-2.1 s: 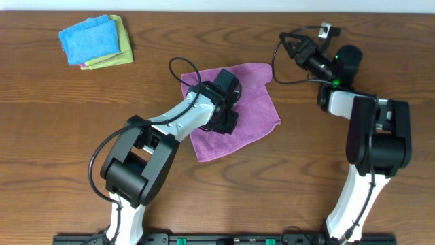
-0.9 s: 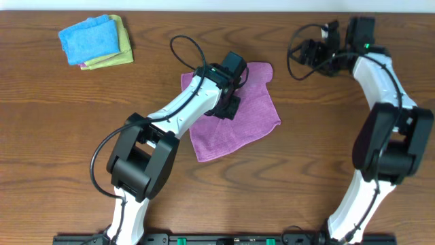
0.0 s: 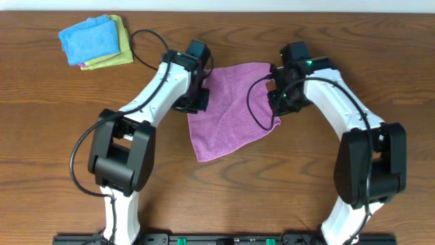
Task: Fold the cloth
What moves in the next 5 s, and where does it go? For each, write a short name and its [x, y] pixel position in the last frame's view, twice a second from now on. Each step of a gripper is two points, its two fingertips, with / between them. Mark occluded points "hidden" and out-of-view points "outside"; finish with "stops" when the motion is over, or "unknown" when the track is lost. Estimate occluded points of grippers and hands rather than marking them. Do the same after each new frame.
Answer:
purple cloth: [230, 109] [230, 109] [230, 109] [230, 109] [230, 109] [229, 109] [226, 110] [216, 114] [214, 118] stops
robot's left gripper: [195, 111]/[195, 111] [181, 124]/[181, 124] [198, 139]/[198, 139] [205, 145]/[205, 145] [202, 144]/[203, 144] [202, 145]/[202, 145] [193, 143]/[194, 144] [170, 143]/[170, 143] [170, 146]/[171, 146] [167, 134]/[167, 134] [155, 148]/[155, 148]
robot's right gripper: [277, 110]/[277, 110] [297, 117]/[297, 117] [277, 123]/[277, 123] [271, 117]/[271, 117] [269, 121]/[269, 121] [272, 125]/[272, 125] [267, 139]/[267, 139] [251, 155]/[251, 155] [252, 157]/[252, 157] [257, 144]/[259, 144] [271, 156]/[280, 158]

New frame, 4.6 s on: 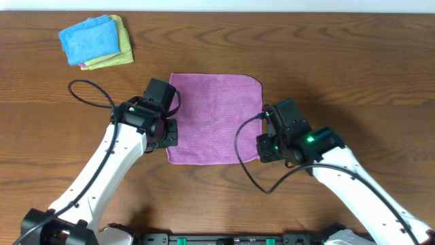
purple cloth: [214, 119] [214, 119] [214, 119] [214, 119] [214, 119] [214, 119] [214, 117] [215, 109] [217, 98] [219, 87] [220, 78]
robot's left gripper: [163, 136]/[164, 136] [155, 149]/[156, 148] [163, 153]/[166, 150] [164, 153]/[168, 150] [167, 159]/[171, 156] [167, 160]/[172, 157] [169, 156]/[169, 155] [166, 105]/[166, 105] [172, 85]/[173, 85] [173, 72]/[174, 72] [173, 54]/[174, 53]
robot's right gripper: [262, 148]/[268, 146] [266, 159]/[276, 162] [261, 151]/[272, 155] [257, 153]/[266, 158] [257, 151]/[265, 156] [256, 153]/[262, 157] [255, 148]/[255, 148] [252, 108]/[252, 108] [267, 95]/[267, 95] [264, 70]/[264, 70] [263, 53]/[263, 53]

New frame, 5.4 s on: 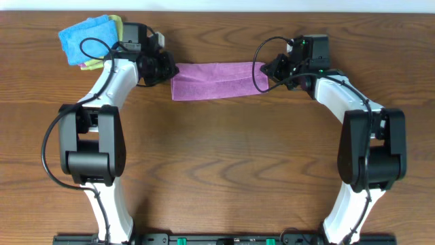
robot's left gripper: [179, 72]/[180, 72] [178, 87]/[178, 87] [172, 93]/[173, 93] [173, 84]/[173, 84] [178, 93]/[178, 93] [176, 92]/[176, 92] [175, 101]/[178, 101] [170, 89]/[180, 86] [180, 64]/[180, 64] [186, 78]/[186, 78] [188, 92]/[188, 92]
robot's right gripper: [262, 68]/[262, 68] [260, 71]/[260, 71] [265, 82]/[265, 82] [265, 80]/[265, 80] [268, 80]/[268, 80] [265, 83]/[265, 83] [262, 82]/[268, 85] [264, 73]/[277, 81] [266, 61]/[266, 61] [258, 70]/[258, 70] [262, 65]/[262, 65]

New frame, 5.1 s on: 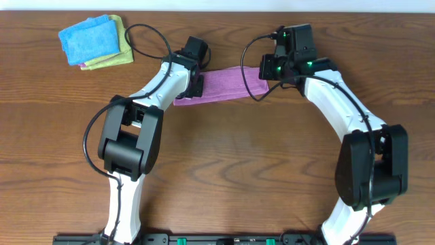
purple cloth: [220, 86] [220, 86] [220, 86] [220, 86] [220, 86] [219, 85] [217, 80] [213, 79] [209, 80] [205, 82] [205, 83]
robot's right gripper: [262, 67]/[262, 67] [273, 67]/[290, 74] [262, 75]/[276, 85] [258, 73]/[269, 83] [249, 78]/[257, 84] [254, 77]/[254, 77] [249, 61]/[249, 61] [226, 61]/[226, 61] [225, 54]/[225, 54] [218, 66]/[218, 66] [216, 67]/[216, 67]

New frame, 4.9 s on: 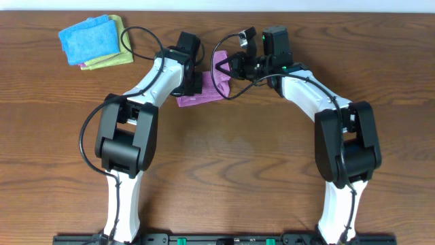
robot's left gripper: [192, 92]/[193, 92] [174, 72]/[174, 72] [136, 77]/[137, 77] [132, 65]/[133, 64] [135, 64]/[135, 64] [135, 63]/[135, 63] [133, 62]/[133, 62] [132, 62]/[132, 62] [132, 62]/[132, 62] [131, 61]/[132, 60] [145, 86]/[147, 86]
robot's right gripper: [216, 67]/[216, 67] [216, 66]/[216, 66] [207, 70]/[207, 70] [203, 75]/[203, 75] [197, 82]/[197, 82] [183, 79]/[191, 79] [184, 73]/[187, 73] [195, 76]/[195, 76] [191, 86]/[191, 86] [186, 66]/[186, 66] [245, 44]/[245, 44]

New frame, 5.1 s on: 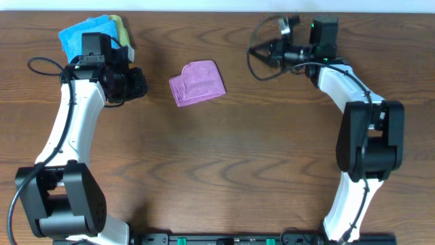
purple cloth: [198, 83] [198, 83] [198, 83] [198, 83] [201, 82] [209, 80] [209, 66] [184, 47] [145, 29] [116, 19] [100, 21]
robot's left gripper: [145, 86]/[148, 86] [148, 93]/[149, 92] [155, 112]/[158, 111] [157, 94]/[169, 88] [175, 96]/[187, 86] [195, 92]/[198, 90] [200, 76]/[200, 76] [173, 22]/[174, 22] [128, 22]/[129, 22] [102, 22]/[103, 22] [91, 20]/[91, 20]
robot's right gripper: [251, 53]/[251, 53] [290, 43]/[290, 43] [333, 116]/[338, 116] [320, 146]/[354, 146] [318, 145]/[352, 146] [317, 147]/[350, 148] [317, 148]/[350, 149] [318, 147]/[350, 149] [319, 147]/[352, 149] [314, 151]/[346, 154] [314, 148]/[347, 151]

